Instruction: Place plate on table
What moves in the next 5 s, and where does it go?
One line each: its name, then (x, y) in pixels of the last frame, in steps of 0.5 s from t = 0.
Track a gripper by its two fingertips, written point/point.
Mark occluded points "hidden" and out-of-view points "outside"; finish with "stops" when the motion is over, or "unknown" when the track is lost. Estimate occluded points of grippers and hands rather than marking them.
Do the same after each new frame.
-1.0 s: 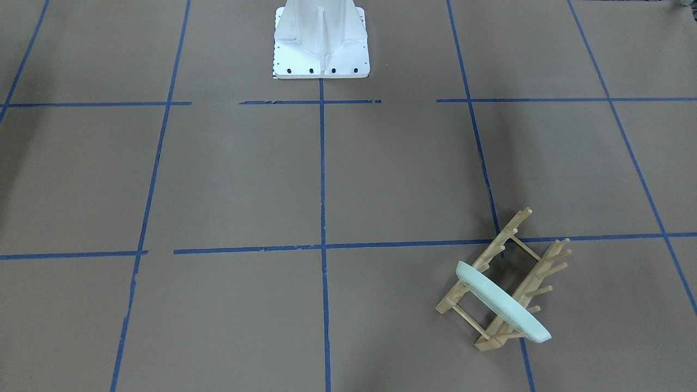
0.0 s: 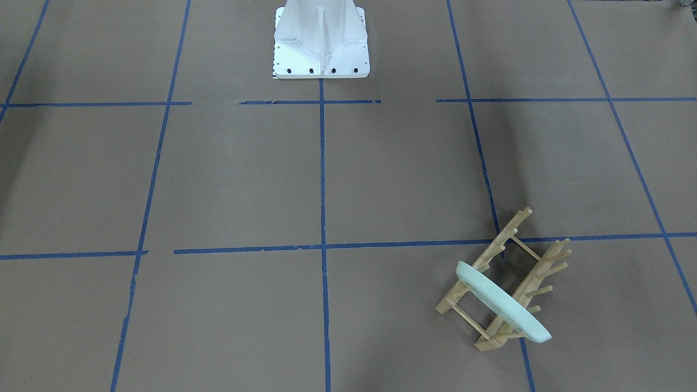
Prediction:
pale green plate: (503, 302) (503, 302) (503, 302) (503, 302) (503, 302) (503, 302) (503, 302) (511, 287) (520, 271) (494, 235) (458, 193)
robot's left gripper: outside outside (696, 207)/(678, 206) (601, 264)/(593, 267) (530, 273)/(520, 278) (520, 298)/(510, 307) (511, 312)/(506, 317) (509, 305)/(509, 306) (535, 277)/(534, 277) (428, 194)/(427, 195) (399, 174)/(398, 175)

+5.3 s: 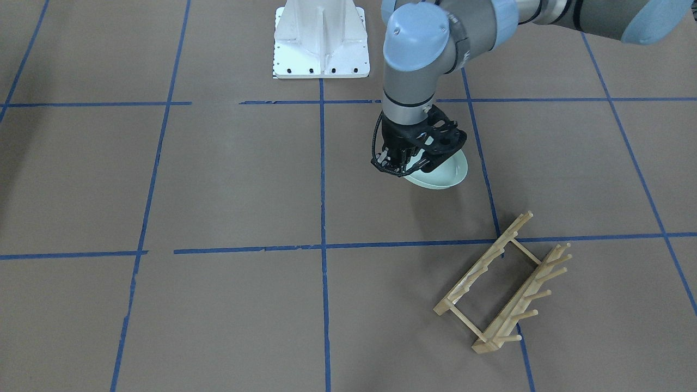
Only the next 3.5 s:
pale green plate: (433, 164) (421, 155) (409, 147) stops
robot's left gripper: (391, 172)/(390, 173) (378, 163)/(377, 164) (383, 162)/(368, 171) (493, 174)/(447, 189) outside/(689, 174) outside outside outside

